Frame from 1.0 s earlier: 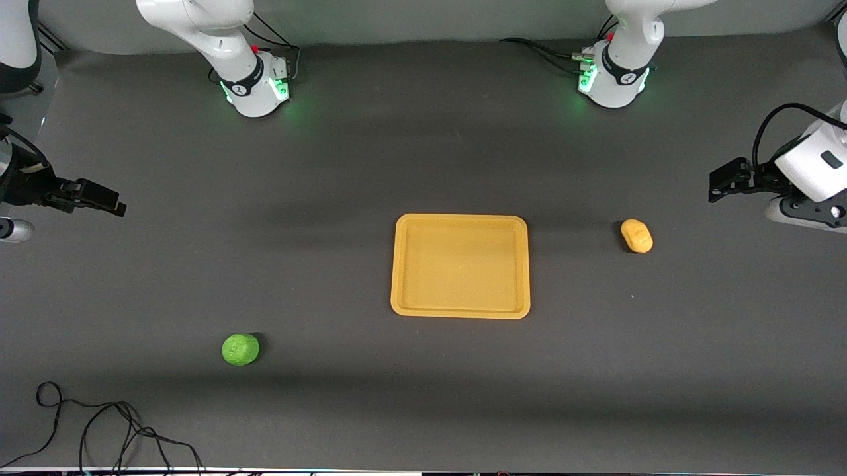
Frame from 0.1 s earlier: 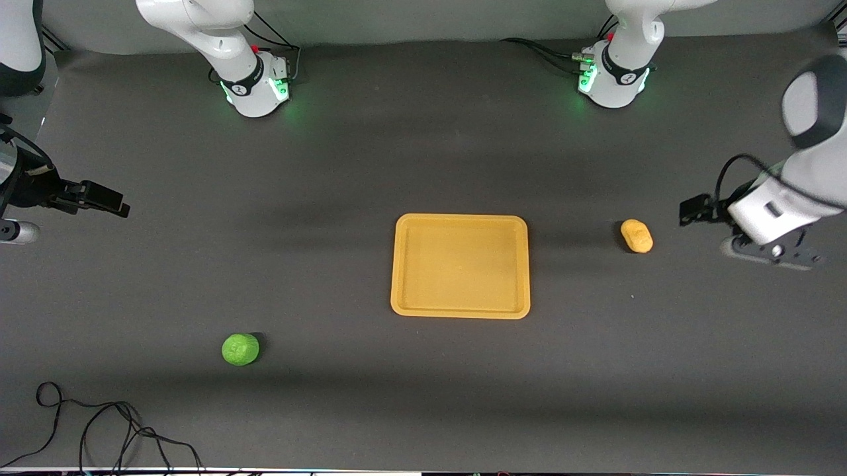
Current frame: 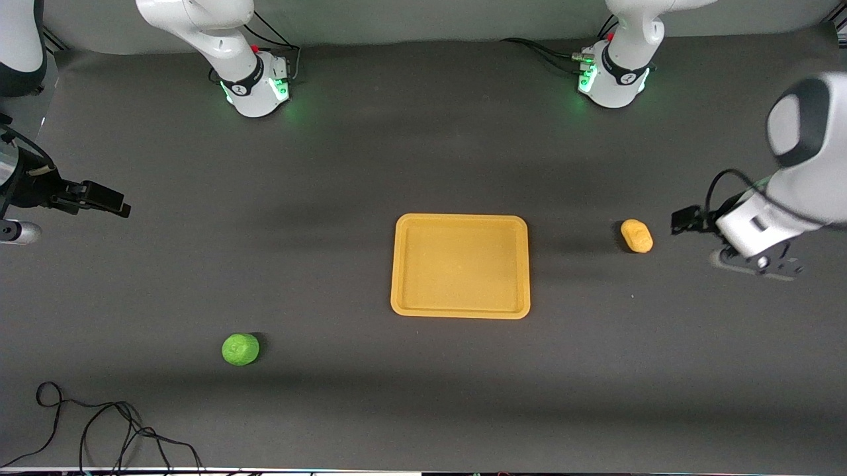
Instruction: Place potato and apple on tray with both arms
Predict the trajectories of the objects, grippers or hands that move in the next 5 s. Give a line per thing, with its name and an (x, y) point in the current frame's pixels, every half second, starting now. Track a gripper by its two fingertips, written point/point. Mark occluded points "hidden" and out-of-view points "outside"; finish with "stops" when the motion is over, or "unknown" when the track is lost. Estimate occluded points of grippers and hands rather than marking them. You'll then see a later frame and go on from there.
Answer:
yellow potato: (637, 235) (637, 235) (635, 235) (629, 240) (591, 245) (520, 250) hidden hidden (513, 266) stops
green apple: (240, 349) (240, 349) (240, 349) (240, 349) (240, 349) (240, 349) (239, 349) (232, 348) (192, 328) (165, 247) (325, 214)
robot's left gripper: (673, 232)/(720, 240) (625, 250)/(660, 251) (626, 237)/(659, 233) (630, 238)/(649, 235) (592, 247)/(613, 247) (498, 257)/(517, 256) (508, 263)/(527, 263) (500, 263)/(532, 264) (586, 236)/(633, 235) (679, 194)/(736, 196) (702, 202)/(759, 205)
robot's right gripper: (81, 210)/(127, 213) (113, 231)/(161, 230) (112, 261)/(161, 259) (128, 311)/(176, 310) (161, 332)/(204, 332) (194, 350)/(233, 350) (216, 349)/(251, 349) (223, 351)/(248, 351) (178, 327)/(208, 327) (141, 248)/(176, 246) (305, 216)/(339, 216)

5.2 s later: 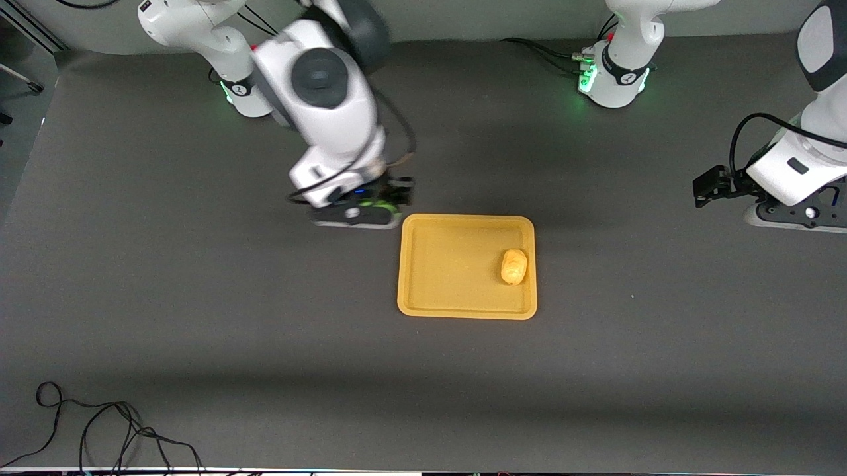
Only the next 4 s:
green apple: (379, 202) (452, 219) hidden hidden hidden (457, 266) stops
robot's right gripper: (362, 207)/(395, 209) (440, 215)/(470, 219) (442, 257)/(468, 260) (443, 266)/(468, 269) (431, 246)/(470, 252) (353, 206)/(401, 215) (193, 228)/(244, 232) (92, 219)/(140, 223) (71, 219)/(119, 221)

